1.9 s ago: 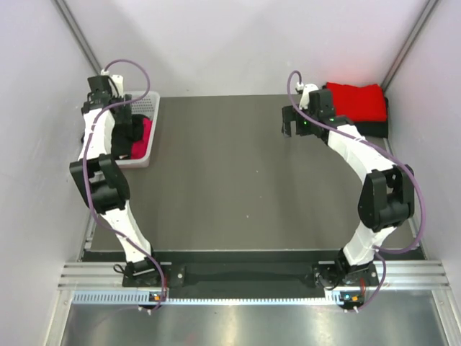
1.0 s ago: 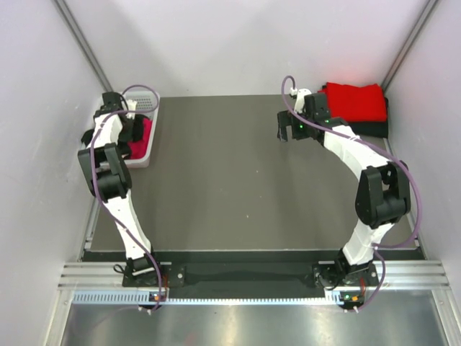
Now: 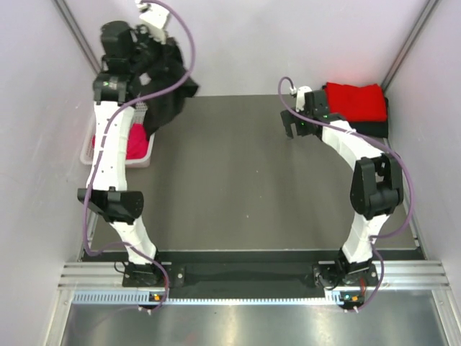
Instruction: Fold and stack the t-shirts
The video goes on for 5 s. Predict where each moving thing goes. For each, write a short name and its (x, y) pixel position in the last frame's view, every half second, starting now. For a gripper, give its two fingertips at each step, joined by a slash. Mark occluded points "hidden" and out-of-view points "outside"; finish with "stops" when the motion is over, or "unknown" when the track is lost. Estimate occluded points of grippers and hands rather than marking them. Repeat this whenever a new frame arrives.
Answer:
black t-shirt: (161, 90) (263, 114) (279, 160) (280, 164) (280, 164) (280, 164) (270, 149) (251, 129) (285, 142) (302, 149) (302, 149)
robot's left gripper: (172, 46)/(172, 46) (229, 53)/(232, 57) (223, 105)/(230, 108) (172, 116)/(181, 117) (169, 124)/(178, 125) (171, 123)/(180, 124) (148, 103)/(158, 103) (148, 96)/(158, 97) (157, 100)/(166, 100) (164, 104)/(171, 104) (179, 143)/(184, 143)
robot's right gripper: (288, 133)/(310, 127) (305, 128)/(328, 121) (289, 143)/(303, 123) (240, 174)/(242, 161) (238, 185)/(238, 174) (242, 175)/(242, 175) (221, 91)/(221, 91) (271, 37)/(271, 37) (341, 155)/(345, 142) (297, 90)/(302, 83) (273, 117)/(278, 110)

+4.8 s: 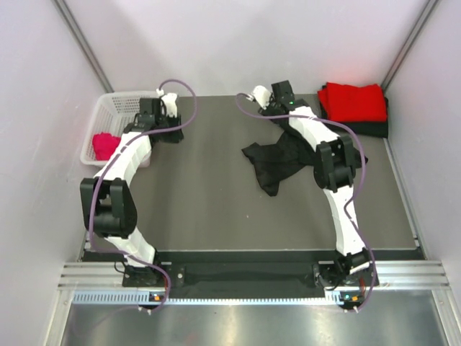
robot's left gripper: (178, 136)/(183, 137) (180, 142)/(184, 143) (179, 142)/(184, 143) (180, 141)/(185, 142) (186, 146)/(192, 147) (201, 145)/(208, 147) (197, 149)/(204, 152) stops
robot's right gripper: (275, 119)/(279, 112) (270, 112)/(276, 105) (267, 119)/(273, 113) (270, 117)/(270, 117) (278, 68)/(278, 68) (270, 74)/(278, 67) (268, 102)/(275, 97) (266, 111)/(273, 107) (265, 112)/(270, 109) (268, 113)/(273, 109) (267, 118)/(271, 114)

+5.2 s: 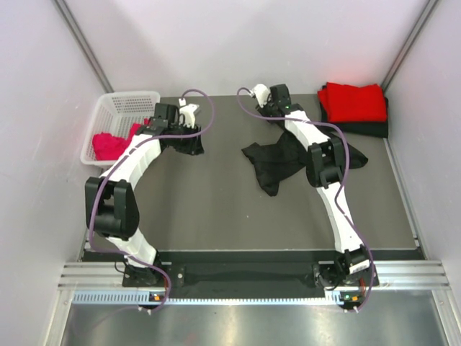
black t-shirt: (302, 149) (302, 149) (302, 149) (296, 137) (286, 133) (280, 133) (280, 133) (280, 133) (255, 111) (257, 171) (259, 202)
robot's left gripper: (196, 150)/(204, 152) (196, 146)/(204, 148) (195, 145)/(203, 147) (203, 138)/(210, 141) (236, 151)/(242, 153) (251, 140)/(255, 142) (251, 146)/(255, 149) (250, 152)/(250, 152) (202, 84)/(202, 84) (185, 150)/(185, 151) (203, 146)/(209, 153)
robot's right gripper: (266, 119)/(270, 115) (270, 117)/(273, 114) (271, 117)/(271, 117) (282, 72)/(282, 72) (300, 50)/(300, 50) (299, 57)/(299, 57) (300, 57)/(300, 57) (300, 58)/(300, 58) (319, 42)/(319, 42) (343, 72)/(343, 72) (314, 126)/(314, 126)

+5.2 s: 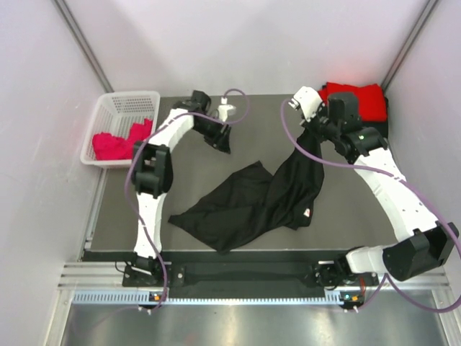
black t-shirt: (258, 202) (258, 202) (258, 202) (258, 202) (263, 181) (268, 159) (273, 138) (271, 163) (261, 182) (254, 193) (254, 182)
robot's left gripper: (225, 149)/(231, 153) (251, 155)/(256, 158) (258, 160)/(261, 163) (259, 163)/(260, 163) (248, 148)/(248, 148) (200, 86)/(200, 86) (172, 92)/(172, 92) (133, 100)/(133, 100) (144, 66)/(144, 66) (186, 126)/(186, 126) (185, 129)/(185, 129)
robot's right gripper: (314, 124)/(314, 124) (318, 127)/(318, 127) (319, 127)/(319, 127) (321, 128)/(321, 128) (321, 121)/(321, 121) (338, 79)/(338, 79) (375, 74)/(375, 74) (431, 105)/(431, 105) (387, 55)/(387, 55) (315, 105)/(315, 105) (302, 101)/(302, 101)

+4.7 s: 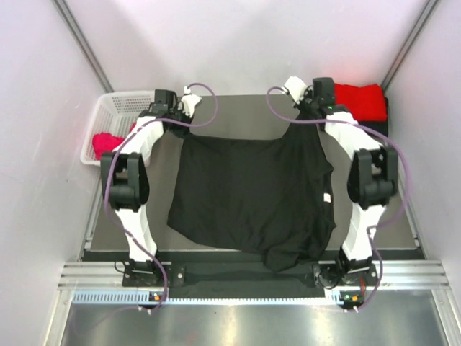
black t-shirt: (255, 192) (254, 177) (248, 165) (246, 164) (243, 163) (243, 163) (243, 163) (243, 162) (243, 162) (243, 166) (243, 169)
robot's left gripper: (189, 133)/(189, 133) (181, 120)/(181, 120) (179, 102)/(179, 102) (180, 95)/(180, 95) (185, 101)/(185, 101) (181, 98)/(181, 98) (177, 98)/(177, 98) (182, 102)/(182, 102) (176, 101)/(176, 101) (176, 105)/(176, 105) (175, 116)/(175, 116)
robot's right gripper: (308, 106)/(308, 106) (299, 96)/(299, 96) (293, 92)/(293, 92) (292, 95)/(292, 95) (297, 92)/(297, 92) (296, 89)/(296, 89) (299, 90)/(299, 90) (302, 95)/(302, 95) (305, 104)/(305, 104) (307, 118)/(307, 118) (307, 129)/(307, 129)

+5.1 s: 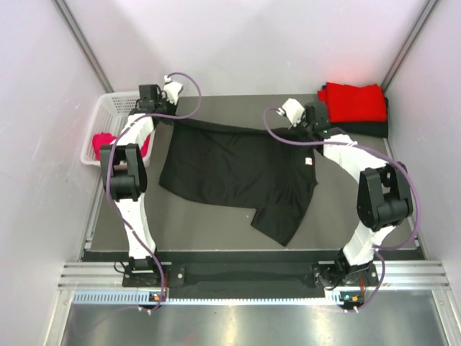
robot's left gripper: (175, 117)/(175, 117) (173, 133)/(173, 133) (167, 140)/(173, 143) (177, 118)/(179, 119) (186, 132)/(186, 132) (189, 141)/(189, 141) (188, 141)/(188, 141) (189, 136)/(189, 136) (188, 130)/(188, 130) (186, 128)/(186, 128) (182, 122)/(182, 122)
robot's right gripper: (307, 131)/(307, 131) (303, 152)/(303, 152) (297, 165)/(301, 161) (280, 142)/(284, 138) (278, 152)/(282, 149) (277, 150)/(279, 149) (277, 150)/(278, 149) (254, 172)/(255, 171) (296, 138)/(298, 136) (306, 140)/(308, 139) (309, 129)/(311, 127)

